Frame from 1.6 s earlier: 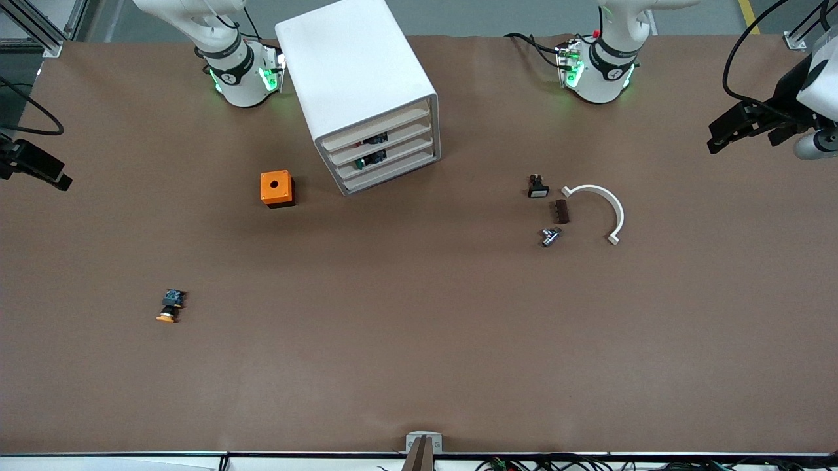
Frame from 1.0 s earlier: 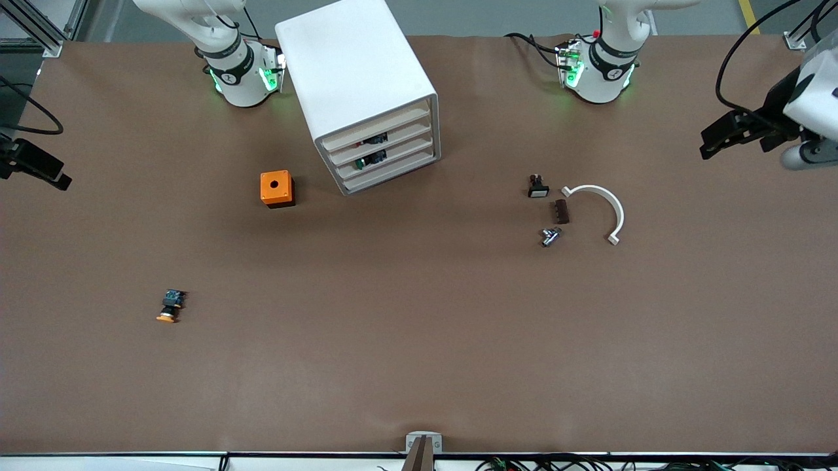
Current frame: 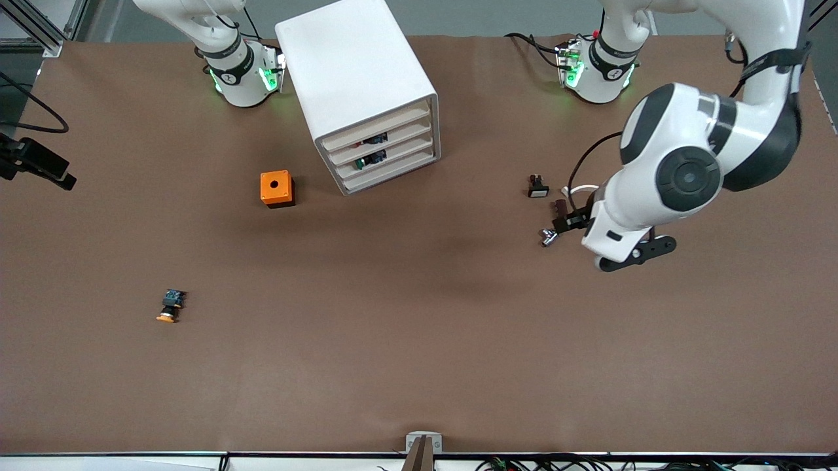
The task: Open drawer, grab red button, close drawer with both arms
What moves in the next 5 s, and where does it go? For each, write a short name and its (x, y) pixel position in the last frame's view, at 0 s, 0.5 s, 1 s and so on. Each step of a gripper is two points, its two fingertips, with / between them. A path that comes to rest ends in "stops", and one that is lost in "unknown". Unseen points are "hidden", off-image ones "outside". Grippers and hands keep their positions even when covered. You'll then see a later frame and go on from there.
white drawer: (368, 103) (368, 103) (368, 103) (368, 103) (368, 103) (368, 103) (368, 103) (368, 104) (371, 111) (382, 140) (386, 152)
red push button: (373, 139) (373, 139) (373, 139) (373, 139) (373, 139) (373, 139) (373, 139) (373, 139) (375, 146) (386, 174) (390, 185)
robot's left gripper: (562, 225)/(604, 211) (519, 235)/(550, 209) (478, 232)/(498, 200) (450, 220)/(461, 186) (417, 191)/(418, 161) (409, 158)/(404, 132) (408, 147)/(403, 126) (406, 135)/(405, 130) (407, 140)/(406, 136) (423, 175)/(423, 171) (425, 187)/(424, 182)
robot's right gripper: (17, 175)/(71, 185) (37, 180)/(89, 191) (97, 185)/(141, 198) (130, 187)/(174, 198) (163, 180)/(202, 202) (213, 169)/(247, 199) (247, 169)/(278, 202) (285, 167)/(311, 204) (300, 178)/(320, 217) (332, 182)/(353, 219) (360, 178)/(381, 213)

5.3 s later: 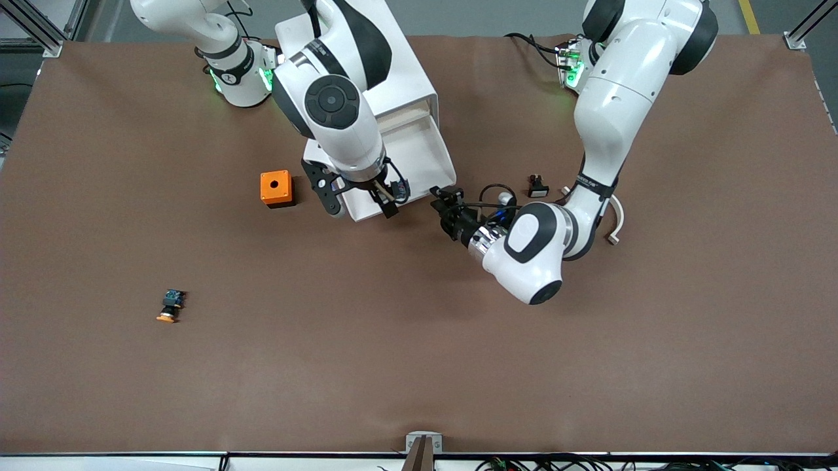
red push button: (392, 191) (392, 191) (392, 191) (392, 191) (374, 200) (329, 224) (278, 261) (228, 298) (201, 314) stops
robot's left gripper: (433, 201)/(432, 189) (445, 221)/(443, 191) (493, 243)/(494, 207) (520, 252)/(534, 215) (521, 259)/(548, 228) (515, 265)/(552, 246) (483, 262)/(523, 253) (471, 273)/(510, 266) (459, 269)/(497, 263) (456, 269)/(493, 264) (446, 264)/(483, 260)
robot's right gripper: (368, 175)/(388, 208) (379, 176)/(396, 208) (387, 172)/(403, 202) (390, 180)/(399, 198) (382, 187)/(390, 201) (321, 213)/(334, 225) (231, 259)/(248, 265) (214, 296)/(232, 298) (188, 312)/(205, 312) stops

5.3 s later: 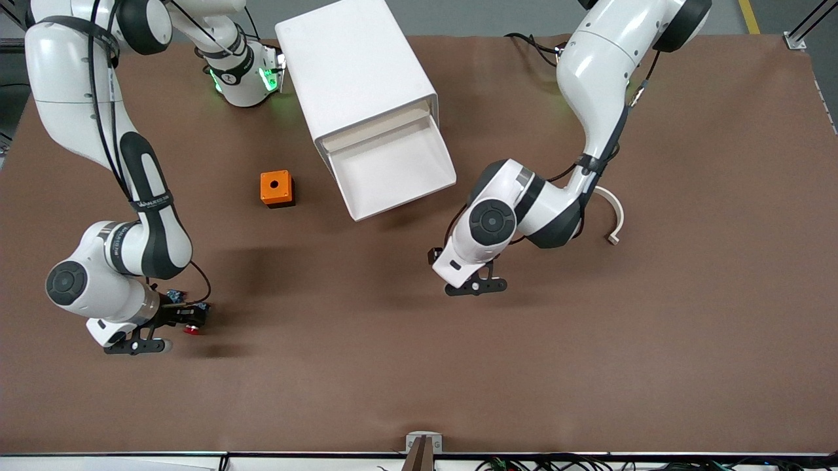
white drawer: (388, 158) (388, 158) (386, 154) (382, 140) (373, 116) (368, 103) stops
robot's left gripper: (440, 261)/(477, 258) (418, 254)/(455, 253) (395, 230)/(431, 228) (394, 198)/(429, 195) (379, 175)/(413, 171) (374, 164)/(407, 161) (391, 199)/(426, 191) (465, 253)/(503, 236) (539, 272)/(580, 255) (622, 241)/(670, 229) (671, 198)/(725, 191)
robot's right gripper: (175, 322)/(200, 321) (142, 325)/(181, 322) (96, 295)/(141, 289) (53, 243)/(102, 241) (51, 201)/(100, 199) (35, 200)/(89, 198) (27, 192)/(82, 194) (34, 192)/(88, 195) stops

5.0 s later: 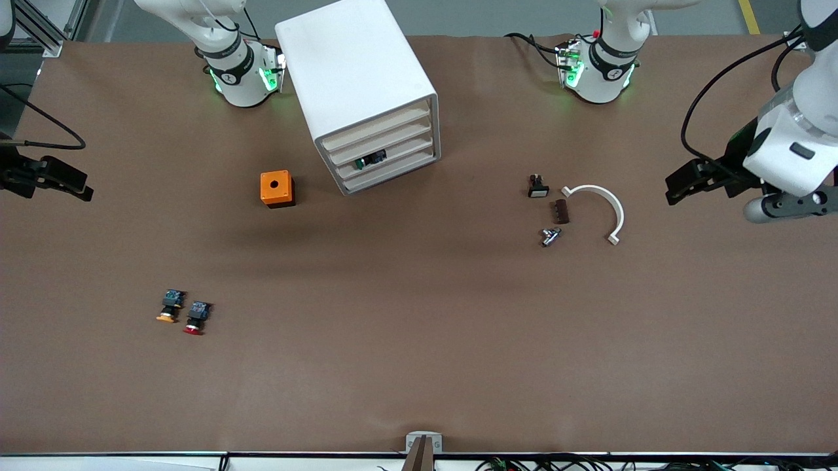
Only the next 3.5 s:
robot's left gripper: (669, 201)/(723, 194) (696, 163)/(753, 156) (701, 153)/(757, 145) (705, 153)/(762, 147) (707, 153)/(764, 147) (703, 151)/(759, 145) (702, 143)/(758, 137) (700, 137)/(756, 132)

